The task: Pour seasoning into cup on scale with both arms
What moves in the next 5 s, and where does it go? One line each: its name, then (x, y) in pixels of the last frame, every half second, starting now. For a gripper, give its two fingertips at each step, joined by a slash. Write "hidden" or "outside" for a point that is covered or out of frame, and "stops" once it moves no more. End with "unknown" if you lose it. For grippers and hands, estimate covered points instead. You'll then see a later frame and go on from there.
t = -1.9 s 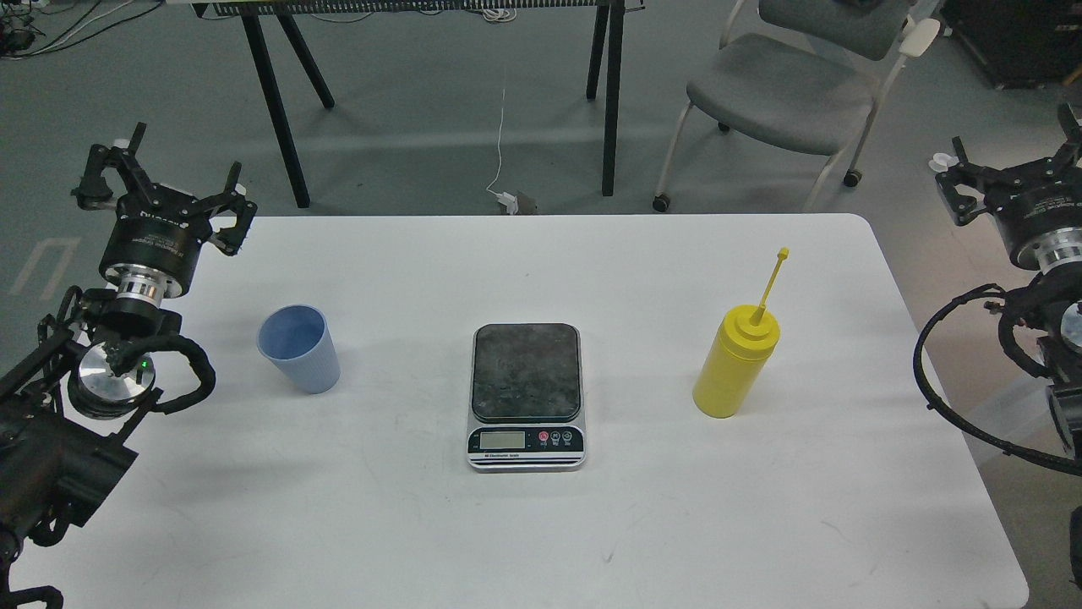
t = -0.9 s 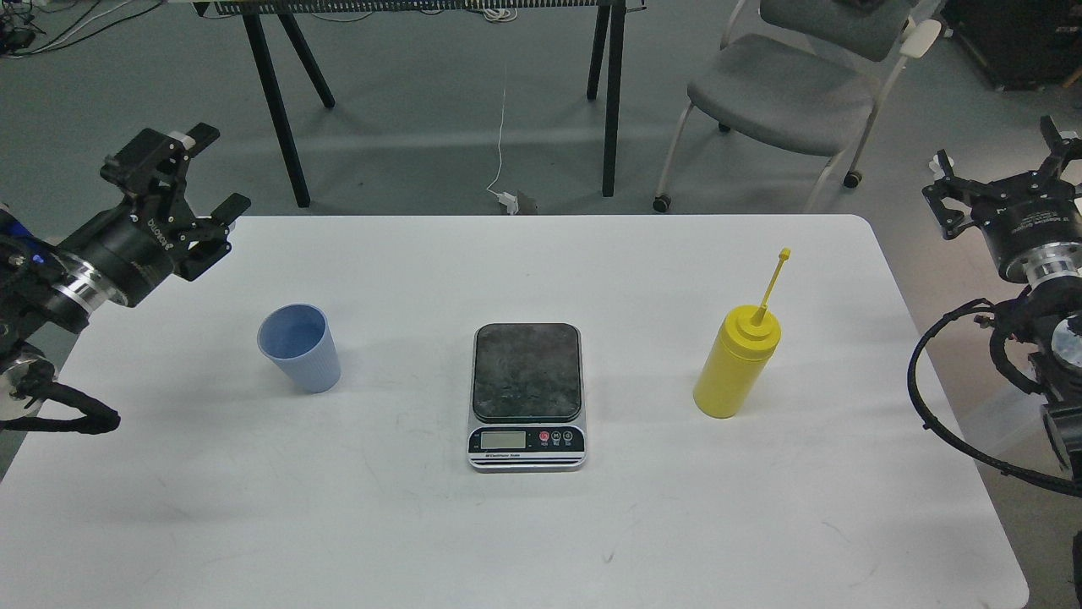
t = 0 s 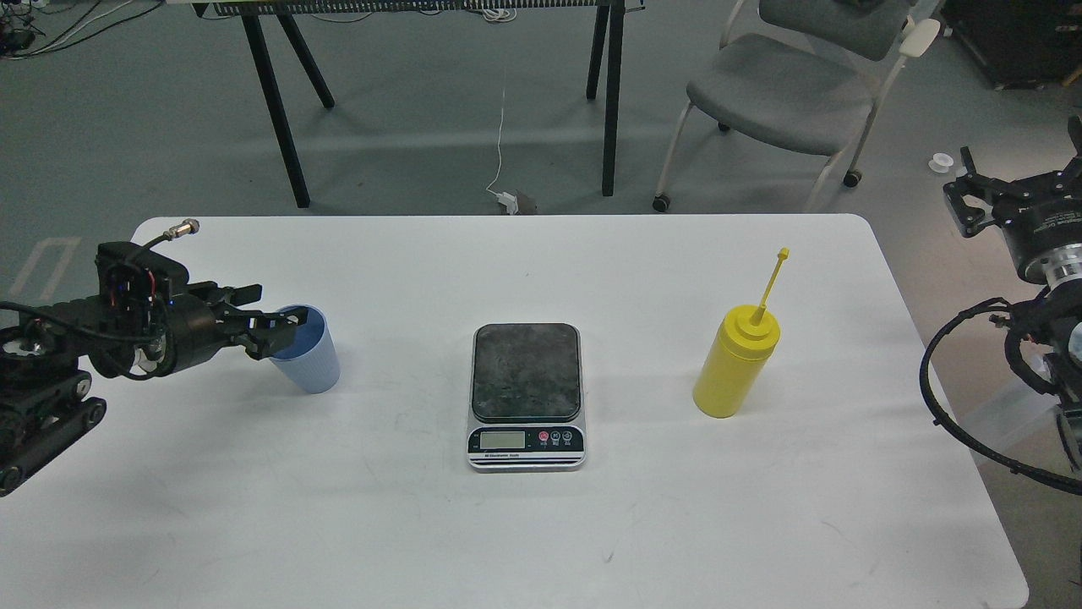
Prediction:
blue plastic cup: (299, 348) (300, 350) (332, 342) (473, 328) (543, 335) stops
robot's left gripper: (306, 310)/(267, 290) (299, 326)/(284, 318) (296, 321)/(293, 319) (456, 257)/(454, 256) (540, 302)/(538, 300) (544, 317)/(527, 298) (564, 280)/(520, 244) (484, 29)/(475, 92) outside/(300, 18) (168, 9)/(257, 55) (162, 9)/(252, 56)
robot's right gripper: (1071, 119)/(971, 145) outside/(984, 141) outside/(992, 142) outside/(1024, 154) outside/(1052, 153) outside/(1049, 152) outside/(1068, 195) (1033, 319)/(943, 337) (849, 383)/(778, 404) (793, 345)/(724, 365) (754, 333)/(702, 347)

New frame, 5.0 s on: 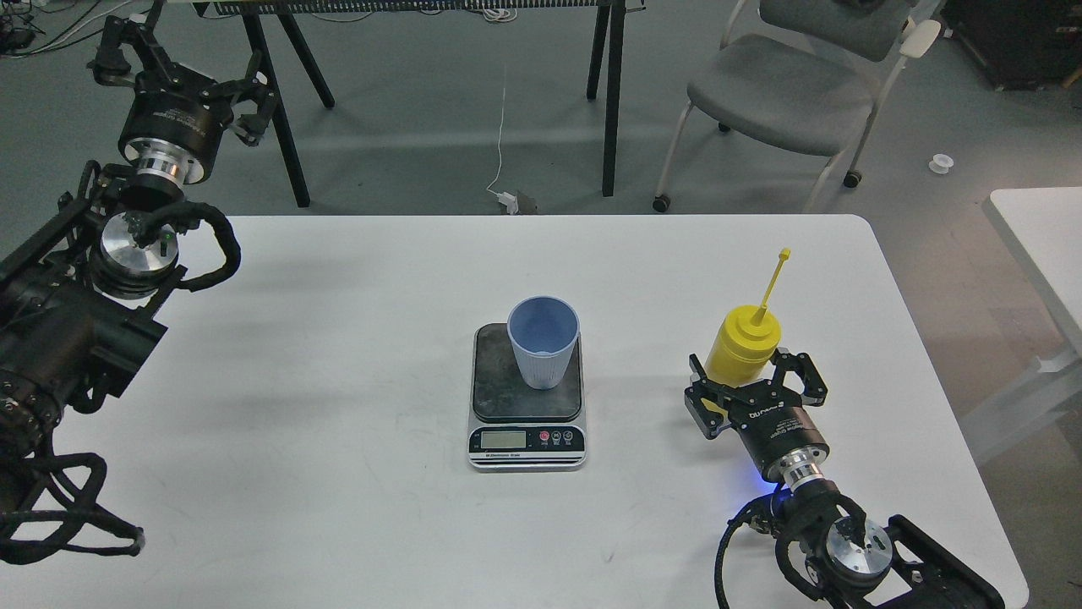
yellow squeeze bottle: (735, 359) (752, 300) (713, 155) (629, 151) (596, 170) (563, 190) (562, 199) (695, 139) (766, 214) (753, 291) (731, 312)
robot's left gripper: (162, 10)/(252, 56) (159, 7)/(249, 54) (140, 43)/(232, 81) (138, 107)/(226, 137) (136, 120)/(224, 150) (136, 125)/(224, 154) (140, 126)/(227, 155) (141, 125)/(228, 155) stops
robot's right gripper: (753, 333)/(702, 347) (754, 269)/(723, 280) (704, 107)/(684, 139) (571, 128)/(581, 151) (517, 192)/(542, 190) (519, 195)/(544, 187) (515, 203)/(539, 196) (658, 99)/(662, 125) (782, 175)/(752, 201) (758, 263)/(728, 275) (741, 280)/(709, 292)

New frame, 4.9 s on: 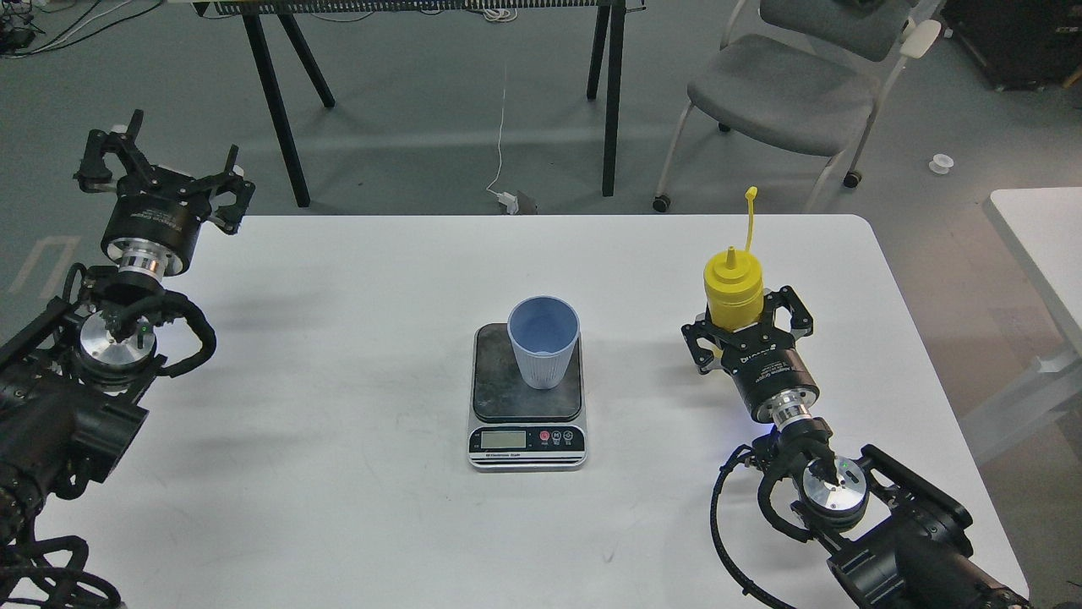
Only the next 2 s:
yellow squeeze bottle: (734, 306) (719, 337) (727, 343) (734, 349) (739, 352)
robot's left gripper: (143, 118)/(229, 150) (159, 114)/(243, 149) (163, 117)/(247, 152) (172, 119)/(255, 153) (169, 124)/(252, 158)
robot's right gripper: (740, 277)/(709, 289) (730, 309)/(690, 323) (745, 317)/(682, 338) (788, 341)/(719, 364) (947, 305)/(866, 340)

